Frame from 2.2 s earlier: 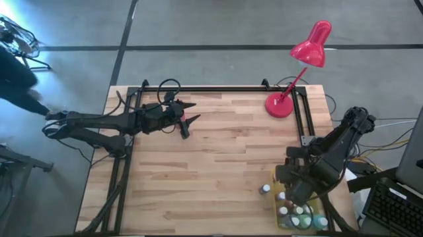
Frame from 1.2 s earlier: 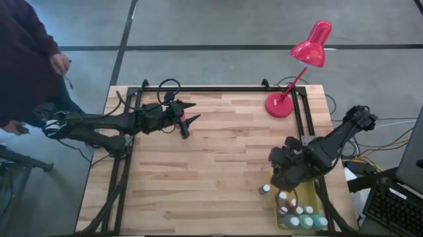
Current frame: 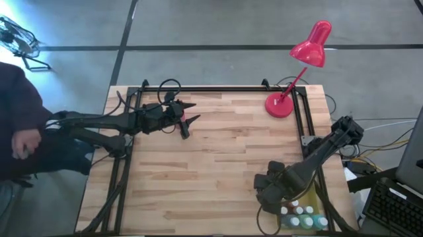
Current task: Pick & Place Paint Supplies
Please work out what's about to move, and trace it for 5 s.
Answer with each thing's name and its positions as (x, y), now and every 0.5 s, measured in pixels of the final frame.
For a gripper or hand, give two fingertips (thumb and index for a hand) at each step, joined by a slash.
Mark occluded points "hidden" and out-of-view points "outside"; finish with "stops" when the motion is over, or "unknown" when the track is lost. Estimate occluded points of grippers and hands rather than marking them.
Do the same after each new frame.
small dark paint bottle with white cap: hidden hidden hidden hidden hidden hidden hidden (276, 172) hidden hidden (297, 182)
hand on the right: (15, 157)/(22, 157) (40, 134)/(45, 129) (23, 172)/(28, 172) (5, 210)/(10, 215) outside outside outside outside outside outside outside
robot's right gripper: (266, 195)/(267, 184) (267, 193)/(269, 183) (265, 194)/(267, 183) (264, 193)/(266, 184) (264, 192)/(265, 188) (263, 192)/(264, 187) (266, 186)/(267, 181) (278, 174)/(279, 169) (295, 187)/(297, 183) (301, 183)/(304, 179) (298, 184)/(301, 180)

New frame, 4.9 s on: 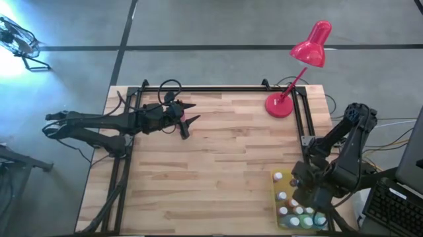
robot's right gripper: (299, 183)/(302, 179) (298, 187)/(300, 182) (296, 187)/(298, 183) (296, 187)/(298, 183) (296, 191)/(299, 183) (295, 185)/(298, 178) (290, 170)/(292, 166) (282, 149)/(282, 149) (268, 139)/(268, 139) (257, 129)/(257, 129) (266, 134)/(266, 134)

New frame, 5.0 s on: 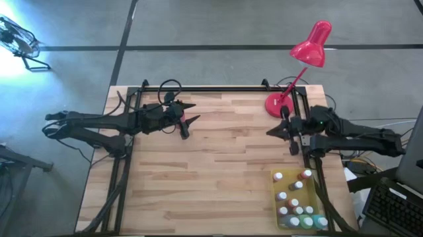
robot's left gripper: (196, 105)/(200, 115) (196, 105)/(200, 115) (196, 105)/(200, 115) (196, 105)/(200, 115) (196, 105)/(200, 115) (188, 124)/(187, 135) (174, 138)/(172, 149) (171, 141)/(169, 152) stops

